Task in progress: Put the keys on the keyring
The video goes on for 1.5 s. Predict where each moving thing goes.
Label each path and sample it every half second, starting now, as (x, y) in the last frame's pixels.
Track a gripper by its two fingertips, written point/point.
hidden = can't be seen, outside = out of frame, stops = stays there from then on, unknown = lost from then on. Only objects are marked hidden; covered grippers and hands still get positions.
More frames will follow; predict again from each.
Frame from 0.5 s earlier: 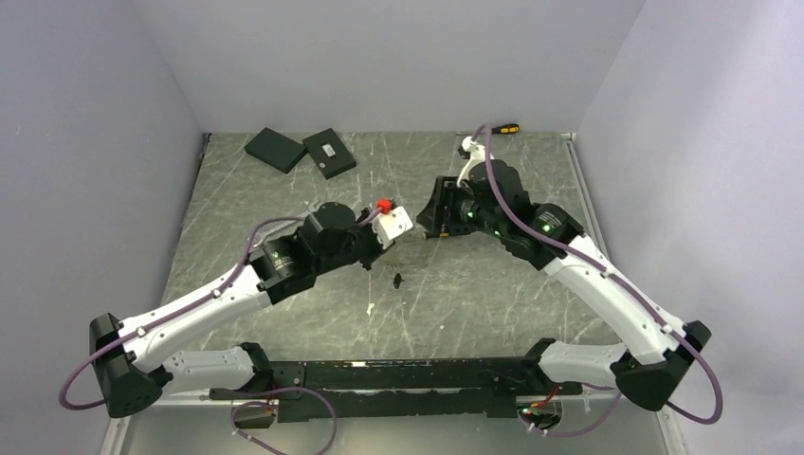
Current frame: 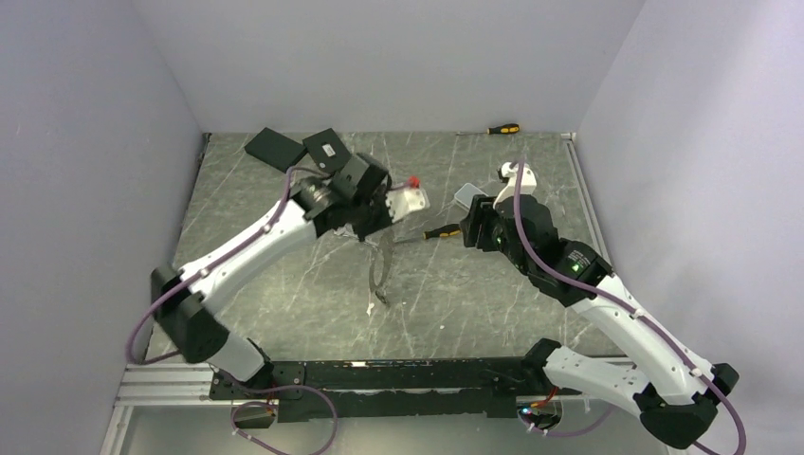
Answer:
black-headed key: (382, 298) (391, 269) (400, 239) (404, 225)
robot's left gripper: (379, 226)/(379, 226) (402, 186)/(402, 186) (369, 280)/(369, 280) (355, 278)/(375, 302)
robot's right gripper: (463, 221)/(486, 220) (491, 213)/(517, 216) (477, 222)/(502, 223) (472, 221)/(505, 223)

